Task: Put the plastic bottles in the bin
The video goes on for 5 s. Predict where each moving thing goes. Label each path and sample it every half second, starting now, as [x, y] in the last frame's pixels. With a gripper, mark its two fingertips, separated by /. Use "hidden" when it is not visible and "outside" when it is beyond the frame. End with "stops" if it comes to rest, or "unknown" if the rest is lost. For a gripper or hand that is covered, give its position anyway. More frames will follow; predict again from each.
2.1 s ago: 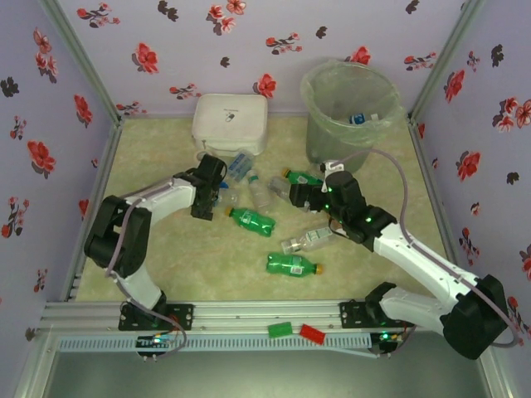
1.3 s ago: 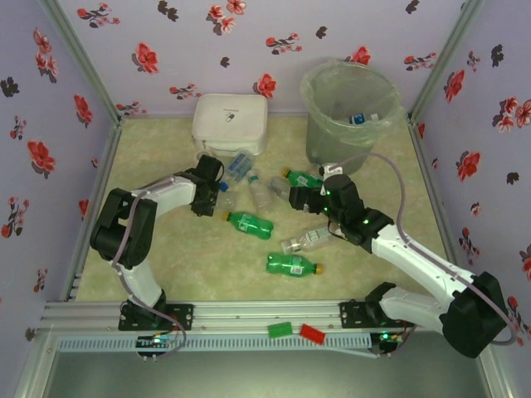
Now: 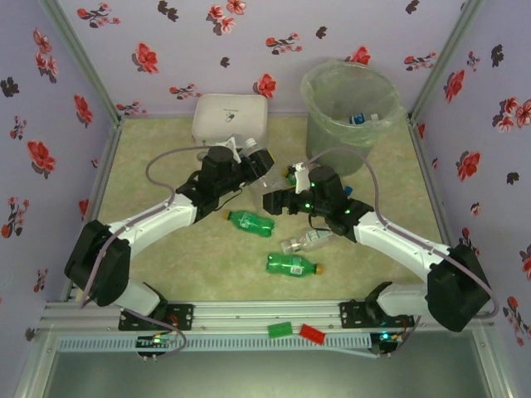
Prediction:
blue-label bottle with white cap: [261, 167] [267, 169] [273, 171] [301, 133] [341, 85] [350, 103] [345, 119] stops
robot's left gripper: [262, 164]/[272, 157] [265, 176]/[277, 168] [235, 183]/[251, 171] [217, 187]/[237, 175] [217, 195]/[239, 185] [226, 204]/[246, 193] [235, 197]/[257, 189] [235, 187]/[259, 181] [245, 188]/[269, 182] [237, 191]/[261, 184] [236, 193]/[260, 186]
robot's right gripper: [263, 197]/[283, 192] [265, 194]/[273, 192] [267, 195]/[276, 193] [290, 146]/[303, 144] [338, 95]/[352, 98] [330, 98]/[353, 108] [336, 92]/[364, 102] [334, 162]/[363, 171] [329, 204]/[355, 212] [327, 210]/[346, 216] [331, 206]/[344, 210]

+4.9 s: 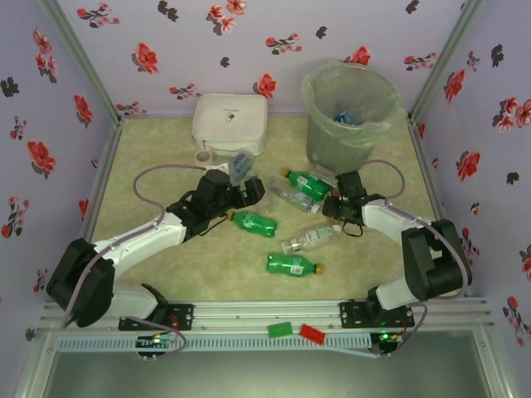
orange-label tea bottle: [335, 210] [339, 184] [343, 151] [346, 118] [349, 89] [339, 106] [334, 114] stops
robot's left gripper: [236, 192]/[261, 185] [228, 195]/[253, 187] [226, 198]/[250, 189] [225, 198]/[249, 189] [225, 196]/[249, 186] [217, 185]/[242, 176] [205, 179]/[231, 170] [211, 161]/[238, 161] [223, 168]/[245, 171] [227, 168]/[246, 171] [226, 173]/[246, 176]
robot's right gripper: [330, 208]/[344, 212] [332, 180]/[345, 184] [324, 132]/[337, 135] [345, 87]/[359, 91] [340, 87]/[358, 93] [337, 83]/[366, 93] [339, 111]/[370, 117] [306, 170]/[335, 172] [310, 178]/[340, 181] [308, 188]/[337, 188] [307, 191]/[336, 191]

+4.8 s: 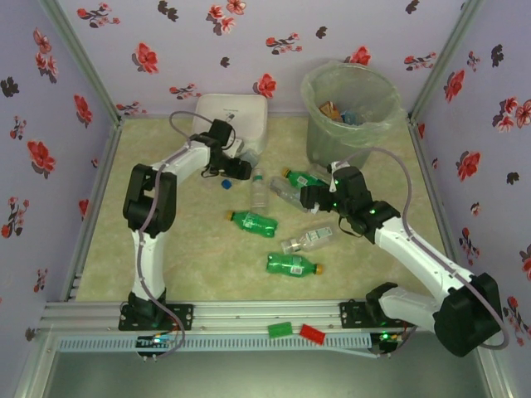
clear bottle with blue cap: [241, 167] [241, 167] [241, 168] [239, 172] [251, 180] [263, 187] [265, 187] [302, 133] [327, 112] [345, 107] [348, 118]
robot's left gripper: [228, 172]/[246, 176] [227, 171]/[246, 175] [231, 172]/[244, 174] [227, 182]/[241, 184] [247, 181]/[260, 184] [257, 186]/[269, 191] [255, 187]/[275, 196] [218, 189]/[245, 192] [202, 204]/[228, 198] [200, 208]/[226, 203] [200, 210]/[227, 205]
robot's right gripper: [306, 191]/[335, 191] [310, 190]/[339, 190] [312, 188]/[341, 190] [301, 181]/[326, 188] [277, 164]/[296, 172] [266, 166]/[282, 173] [266, 166]/[275, 170] [298, 124]/[309, 129] [356, 54]/[370, 63] [343, 78]/[367, 94] [361, 76]/[390, 91]

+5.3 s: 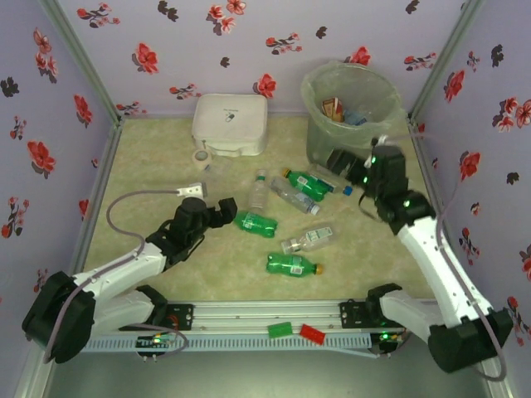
clear bottle with white label: [309, 240] [309, 240] [309, 239] [308, 237] [309, 235] [306, 204] [335, 141] [366, 90] [346, 97] [330, 110] [329, 110]
robot's left gripper: [205, 205]/[231, 200] [205, 204]/[230, 197] [201, 205]/[226, 198] [197, 208]/[222, 199] [196, 207]/[221, 198] [195, 207]/[220, 199] [202, 208]/[226, 200] [214, 200]/[238, 195] [213, 202]/[237, 197] [215, 201]/[238, 197] [252, 211]/[274, 223]
robot's right gripper: [335, 155]/[362, 168] [315, 223]/[337, 240] [304, 217]/[322, 237] [303, 222]/[320, 239] [305, 222]/[317, 235] [296, 193]/[309, 203] [335, 117]/[352, 124] [357, 77]/[373, 86] [345, 72]/[371, 87] [347, 80]/[375, 95] [319, 168]/[344, 178]

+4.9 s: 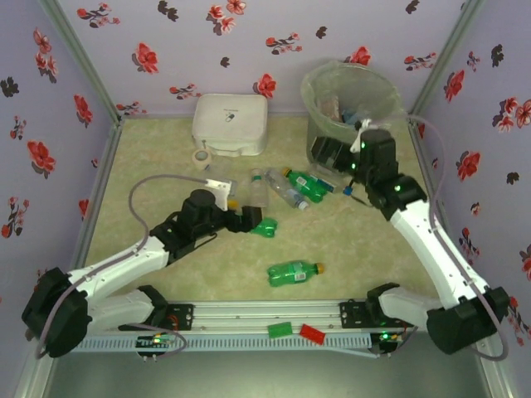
green bottle with yellow cap: [294, 273] [294, 273] [294, 273] [294, 270] [294, 260] [287, 225] [279, 191] [275, 185] [303, 163] [363, 97] [348, 98]
robot's left gripper: [238, 204]/[262, 209] [264, 242]/[283, 263] [275, 258]/[290, 283] [273, 263]/[284, 285] [275, 250]/[284, 266] [266, 200]/[282, 207] [270, 198]/[285, 203] [266, 199]/[284, 205] [241, 187]/[266, 193] [200, 205]/[224, 197] [201, 208]/[225, 200]
robot's right gripper: [320, 142]/[347, 151] [324, 199]/[348, 213] [326, 193]/[349, 207] [326, 191]/[349, 205] [323, 186]/[346, 199] [309, 164]/[326, 173] [279, 183]/[294, 186] [270, 179]/[277, 180] [291, 160]/[303, 161] [357, 88]/[370, 94] [344, 88]/[356, 95]

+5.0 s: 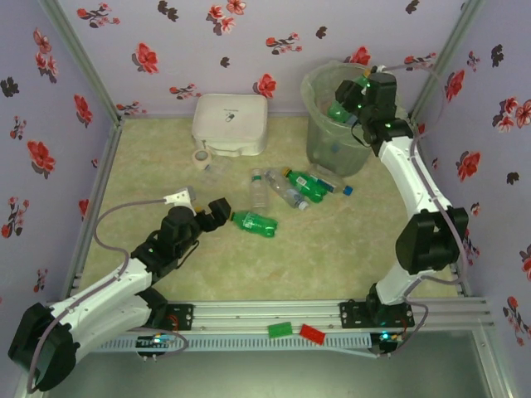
green bottle with yellow cap: [348, 98] [344, 96] [345, 102] [347, 107] [349, 113] stops
slim clear bottle with white cap: [286, 189] [286, 189] [286, 189] [286, 189] [286, 189] [286, 189] [283, 190] [283, 169] [285, 141] [314, 107] [365, 75]
robot's left gripper: [201, 208]/[225, 200] [204, 209]/[227, 201] [205, 209]/[229, 202] [199, 201]/[222, 192] [190, 201]/[212, 189] [190, 204]/[212, 192] [192, 205]/[213, 192] [191, 204]/[213, 192] [191, 204]/[213, 192] [190, 204]/[211, 192] [184, 205]/[205, 193]
robot's right gripper: [344, 88]/[356, 95] [339, 81]/[356, 94] [348, 72]/[375, 88] [302, 134]/[331, 138] [283, 186]/[310, 183] [276, 199]/[294, 186] [283, 205]/[296, 193] [284, 206]/[294, 197] [275, 181]/[285, 173] [309, 114]/[323, 109] [352, 87]/[365, 90]

